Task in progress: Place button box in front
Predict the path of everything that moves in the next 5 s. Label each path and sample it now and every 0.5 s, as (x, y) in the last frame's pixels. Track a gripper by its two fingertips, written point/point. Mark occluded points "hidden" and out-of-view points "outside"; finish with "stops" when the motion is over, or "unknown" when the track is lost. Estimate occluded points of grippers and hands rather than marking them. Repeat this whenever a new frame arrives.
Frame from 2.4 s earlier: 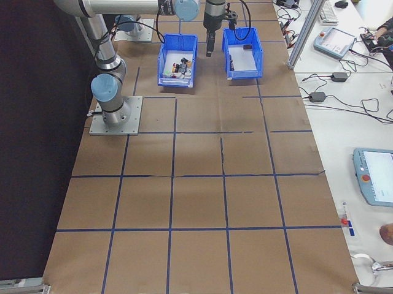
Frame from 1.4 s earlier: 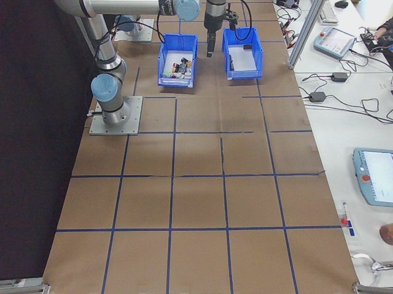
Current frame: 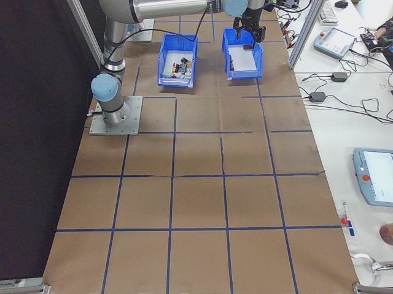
blue bin with colorful buttons: (178, 61) (178, 61) (178, 61) (178, 61) (178, 61) (178, 61) (178, 61) (178, 61) (179, 60) (184, 55) (192, 47)
blue bin with black parts: (243, 54) (243, 54) (243, 54) (243, 54) (243, 54) (243, 54) (243, 54) (247, 51) (253, 51) (262, 62) (264, 75)
left gripper: outside outside outside outside (153, 41)/(171, 41) (153, 44)/(170, 44) (153, 47)/(170, 48) (156, 50)/(167, 50) (160, 52)/(166, 52) (165, 47)/(170, 47) (174, 39)/(176, 39)
right gripper: (238, 39)/(254, 47) (234, 36)/(251, 41) (230, 33)/(248, 34) (225, 35)/(244, 35) (221, 38)/(239, 38) (220, 42)/(236, 43) (218, 46)/(232, 47) (226, 44)/(234, 44) (234, 43)/(237, 43) (242, 53)/(244, 53) (243, 65)/(245, 65)

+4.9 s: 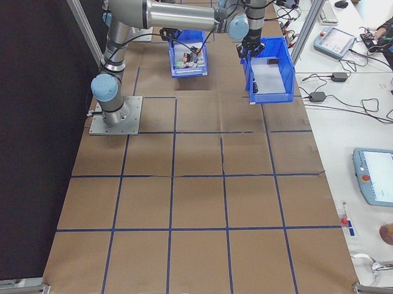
blue bin with colorful buttons: (189, 51) (208, 32) (227, 36) (243, 45) (243, 52) (244, 59) stops
blue bin with black parts: (269, 70) (247, 94) (238, 99) (233, 102) (232, 101) (231, 101) (221, 98) (209, 89) (200, 83) (192, 78) (188, 73)
left gripper: (170, 43)/(172, 43) (189, 25)/(192, 25) (209, 29)/(211, 29) (226, 37)/(229, 37) (224, 41)/(233, 41) (222, 44)/(236, 44) (216, 21)/(234, 21) outside outside outside outside
right gripper: (247, 61)/(250, 61) (225, 81)/(228, 81) (215, 87)/(218, 87) (209, 90)/(212, 90) (208, 89)/(211, 89) (207, 89)/(210, 89) (196, 86)/(200, 86) (186, 78)/(189, 78) (179, 72)/(181, 72) (172, 67)/(175, 67) (169, 63)/(171, 63)

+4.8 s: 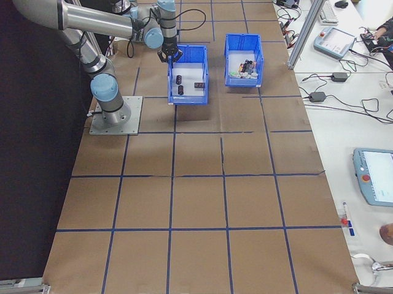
blue bin with black parts: (188, 75) (188, 72) (188, 69) stops
right gripper: (169, 64)/(171, 64) (169, 62)/(172, 62) (168, 60)/(172, 60) (168, 58)/(173, 58) (169, 55)/(178, 55) (170, 52)/(183, 52) (174, 50)/(189, 50) (188, 50)/(198, 53) (203, 50)/(207, 56) (211, 50)/(211, 58) (211, 50)/(210, 58)

